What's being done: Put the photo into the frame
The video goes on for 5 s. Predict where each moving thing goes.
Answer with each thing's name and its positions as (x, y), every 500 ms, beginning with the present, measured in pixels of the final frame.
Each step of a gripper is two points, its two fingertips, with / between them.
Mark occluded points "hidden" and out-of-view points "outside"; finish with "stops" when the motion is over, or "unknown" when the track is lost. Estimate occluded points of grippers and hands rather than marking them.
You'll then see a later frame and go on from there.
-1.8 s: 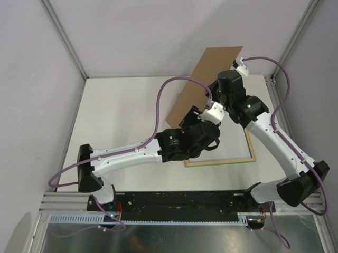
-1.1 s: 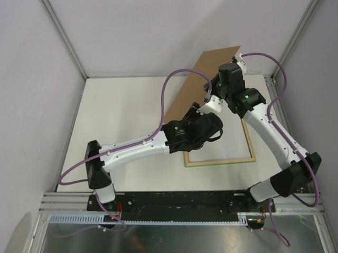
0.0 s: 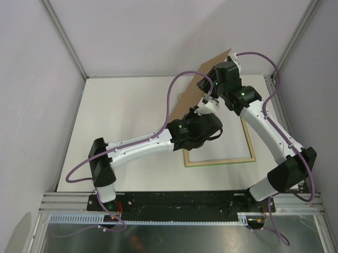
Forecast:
brown backing board: (195, 93) (179, 86) (172, 77) (176, 75) (172, 75) (168, 94) (175, 101) (182, 108) (186, 114) (187, 115) (188, 117)
wooden picture frame: (213, 127) (213, 127) (213, 127) (213, 127) (206, 126) (193, 123) (191, 123) stops
white photo sheet: (213, 127) (213, 127) (213, 127) (213, 127) (206, 126) (193, 123) (191, 123) stops
robot's left gripper: (185, 115)/(185, 115) (172, 105)/(172, 105) (166, 94)/(166, 94) (169, 93)/(169, 93) (160, 89)/(160, 89) (160, 109)/(160, 109) (158, 110)/(158, 110) (166, 115)/(166, 115) (167, 119)/(167, 119) (168, 120)/(168, 120) (169, 122)/(169, 122)
robot's right gripper: (199, 84)/(203, 87) (212, 72)/(226, 82) (255, 113)/(257, 116) (257, 135)/(259, 138) (242, 135)/(244, 138) (224, 133)/(227, 136) (228, 130)/(232, 133) (229, 129)/(233, 133) (228, 131)/(231, 134) stops

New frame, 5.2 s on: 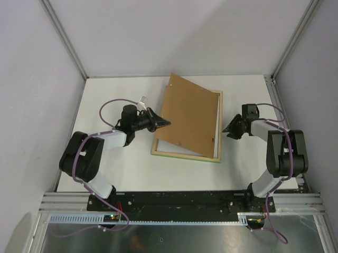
robot's left gripper: (170, 123)/(170, 123) (171, 126)/(171, 126) (171, 125)/(171, 125) (172, 124)/(172, 124) (171, 124)/(171, 124) (170, 126)/(170, 126) (169, 127)/(169, 127) (169, 128)/(169, 128) (170, 128)/(170, 128) (164, 134)/(172, 129) (161, 134)/(173, 131)

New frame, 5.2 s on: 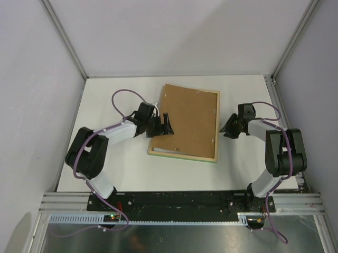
brown backing board: (186, 121) (187, 120) (188, 119) (188, 119) (188, 121) (187, 122) (187, 122) (187, 122) (187, 122) (181, 132) (179, 140)
wooden picture frame: (186, 123) (187, 122) (188, 122) (188, 122) (188, 122) (187, 122) (187, 122) (187, 122) (187, 122) (181, 132) (179, 141)
robot's left gripper: (160, 135)/(173, 133) (158, 133)/(174, 134) (159, 129)/(175, 132) (159, 129)/(175, 132) (158, 129)/(174, 131) (151, 125)/(165, 124) (156, 118)/(158, 118) (153, 116)/(153, 116) (157, 118)/(157, 118) (148, 141)/(148, 141) (142, 154)/(142, 154)
robot's right gripper: (220, 131)/(224, 134) (221, 131)/(224, 134) (222, 131)/(226, 134) (222, 131)/(226, 134) (220, 129)/(226, 134) (221, 129)/(226, 134) (221, 128)/(225, 132) (225, 128)/(226, 128) (221, 128)/(221, 128) (215, 135)/(215, 135) (213, 147)/(214, 148)

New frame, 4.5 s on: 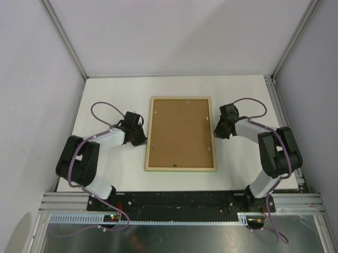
brown backing board: (181, 133) (178, 141) (177, 144) stops
wooden picture frame: (181, 133) (178, 142) (177, 145) stops
robot's left gripper: (147, 142)/(147, 142) (142, 153)/(142, 153) (141, 139)/(145, 137) (140, 143)/(144, 141) stops
robot's right gripper: (215, 136)/(215, 136) (213, 147)/(214, 148) (207, 143)/(216, 145) (206, 153)/(218, 155) (206, 158)/(218, 159) (204, 160)/(215, 161) (208, 160)/(212, 161) stops

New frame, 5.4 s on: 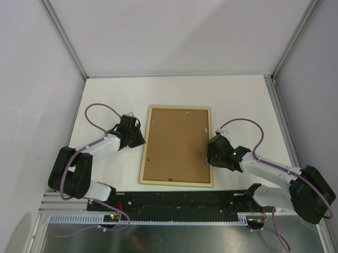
robot's left gripper: (140, 143)/(144, 142) (141, 143)/(144, 142) (141, 144)/(144, 142) (141, 143)/(144, 142) (140, 144)/(145, 142) (137, 137)/(147, 133) (138, 122)/(149, 120) (139, 126)/(149, 124) (140, 124)/(150, 122) (142, 123)/(149, 122) (144, 121)/(147, 120)
robot's right gripper: (207, 161)/(216, 163) (208, 131)/(219, 135) (203, 127)/(212, 129) (208, 129)/(211, 129) (208, 129)/(211, 129) (207, 129)/(209, 130) stops

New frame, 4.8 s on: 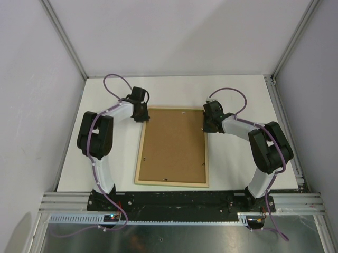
brown backing board: (174, 145) (173, 144) (176, 144) (179, 143) (182, 143) (182, 143) (182, 142) (183, 142) (184, 140) (182, 137) (178, 135)
wooden picture frame: (174, 145) (173, 145) (176, 144) (179, 144) (182, 143) (182, 143) (182, 143) (183, 142) (184, 140) (182, 137) (178, 135)
robot's left gripper: (144, 121)/(147, 121) (144, 120)/(146, 120) (136, 130)/(146, 127) (141, 152)/(152, 151) (144, 156)/(152, 155) (144, 156)/(152, 156) (146, 156)/(153, 156) (149, 154)/(151, 154) (149, 150)/(152, 150) (146, 141)/(149, 141) (141, 125)/(144, 125)
robot's right gripper: (205, 130)/(207, 130) (206, 130)/(208, 130) (210, 129)/(211, 129) (213, 128)/(215, 128) (213, 128)/(215, 128) (213, 128)/(215, 128) (213, 128)/(215, 128) (214, 128)/(216, 128) (216, 127)/(218, 127) (216, 127)/(218, 128) (211, 139)/(213, 140)

